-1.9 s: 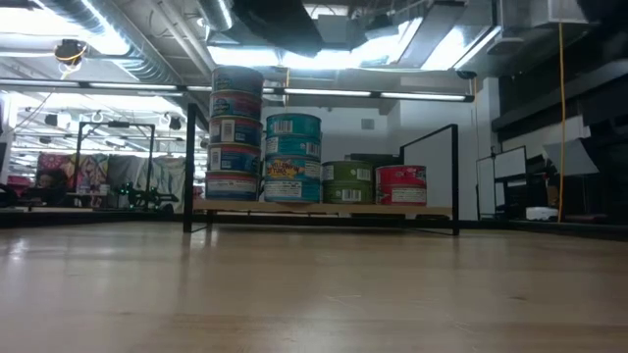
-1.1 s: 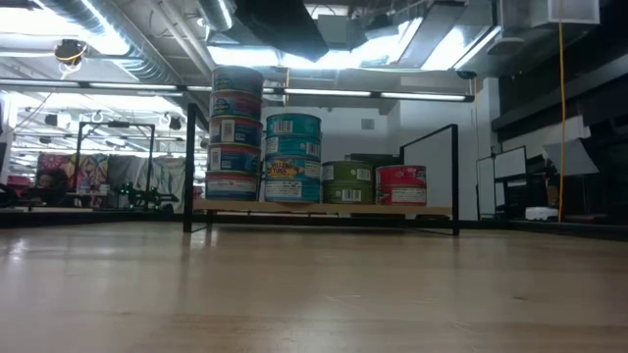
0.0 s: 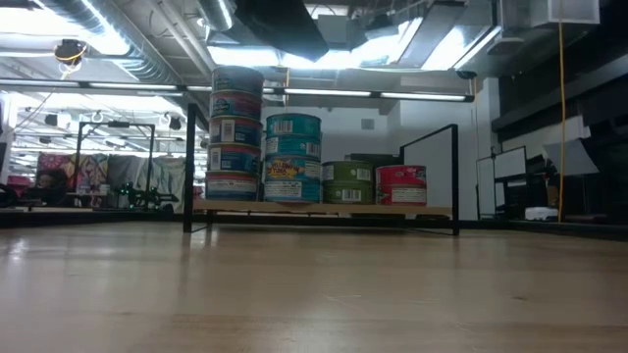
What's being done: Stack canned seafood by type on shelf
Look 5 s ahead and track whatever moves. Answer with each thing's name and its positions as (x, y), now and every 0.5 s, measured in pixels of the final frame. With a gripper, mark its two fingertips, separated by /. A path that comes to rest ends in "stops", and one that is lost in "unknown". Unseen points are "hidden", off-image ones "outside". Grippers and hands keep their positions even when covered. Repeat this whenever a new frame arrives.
red seafood can: hidden hidden hidden (626, 239) (592, 238) (529, 233) (489, 218) (450, 178) (408, 136) (402, 146) (404, 154)
robot's left gripper: (321, 61)/(327, 53) (321, 61)/(327, 53) (321, 61)/(327, 53) (321, 61)/(327, 52) (321, 61)/(327, 52) (321, 60)/(326, 52) (319, 54)/(325, 44) (319, 54)/(325, 44) (316, 44)/(319, 34) outside outside
robot's right gripper: outside outside outside outside outside (562, 212)/(562, 212) (525, 193)/(525, 193) (479, 148)/(479, 148) (430, 109)/(430, 109) (415, 124)/(415, 124) (416, 136)/(416, 136)

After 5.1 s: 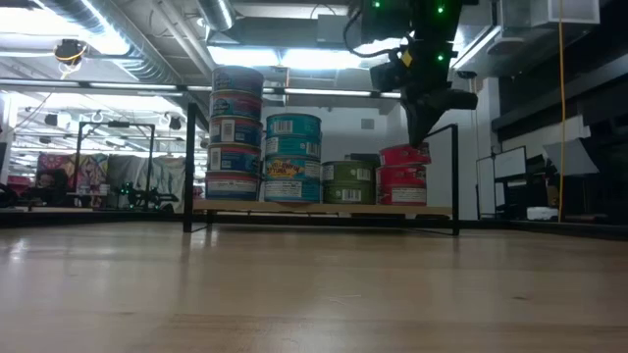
robot's left gripper: outside outside outside outside outside outside (200, 36)/(188, 11) (164, 44)/(142, 16) (164, 54)/(141, 29) (170, 75)/(151, 54) (171, 90)/(153, 71)
robot's right gripper: (416, 137)/(416, 137) (414, 141)/(414, 141) (412, 141)/(408, 139) (417, 132)/(409, 126) (423, 47)/(420, 48) outside (449, 41)/(445, 52) (465, 66)/(460, 77) (487, 67)/(481, 78) (490, 63)/(482, 75) (480, 107)/(480, 114)

